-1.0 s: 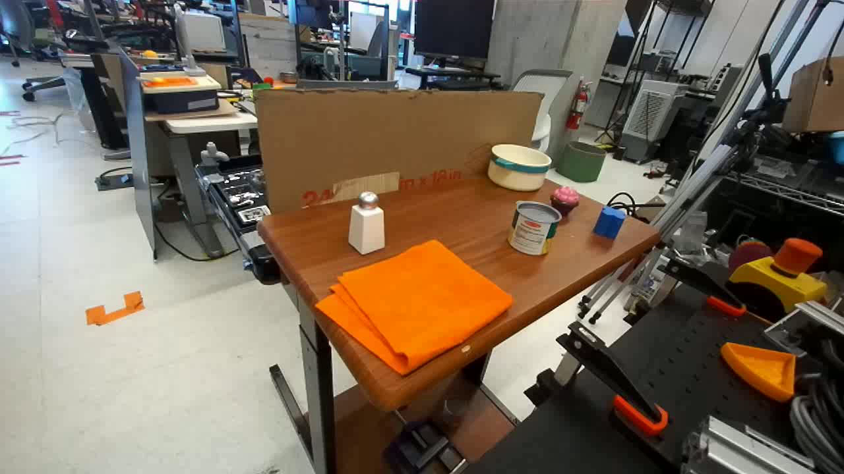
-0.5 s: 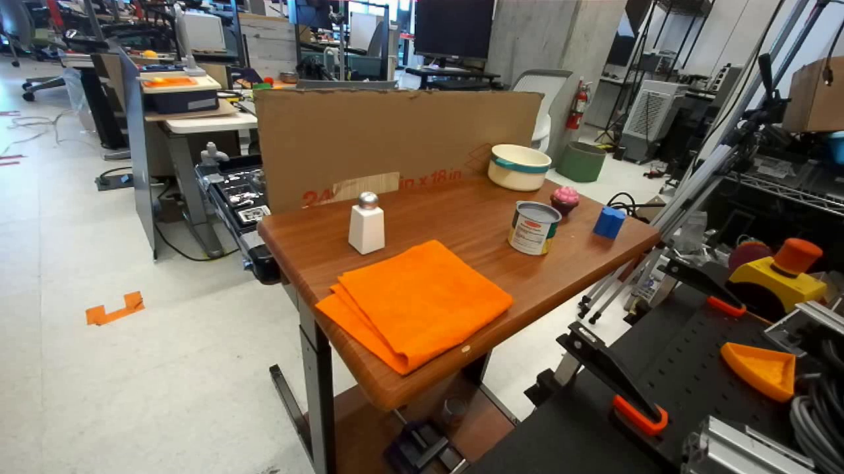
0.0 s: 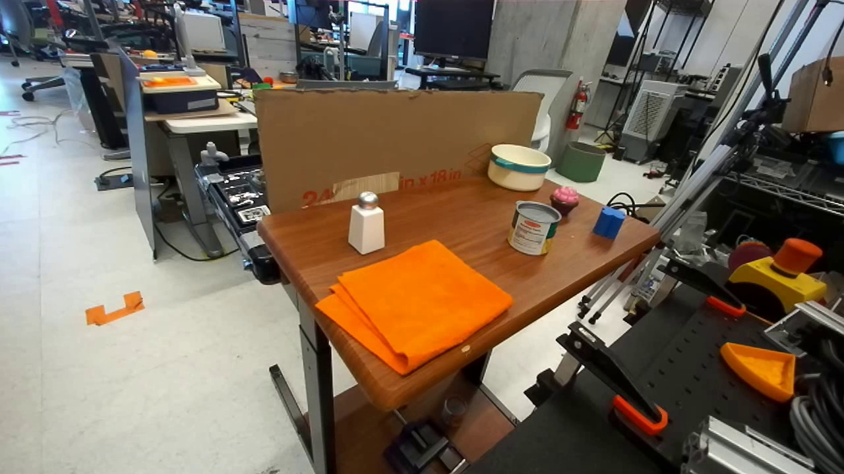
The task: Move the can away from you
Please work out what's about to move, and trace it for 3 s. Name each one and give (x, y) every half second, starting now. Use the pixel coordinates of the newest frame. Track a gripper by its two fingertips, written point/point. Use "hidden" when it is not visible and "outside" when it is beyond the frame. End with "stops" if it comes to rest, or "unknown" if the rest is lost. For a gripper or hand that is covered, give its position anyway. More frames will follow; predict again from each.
small labeled tin can: (534, 228) (534, 228) (534, 228) (534, 228) (534, 228) (529, 224) (505, 208)
black robot gripper: outside outside (628, 104)/(663, 103) (592, 175)/(630, 166) (584, 229)/(622, 207) (556, 235)/(597, 209) (502, 207)/(545, 186)

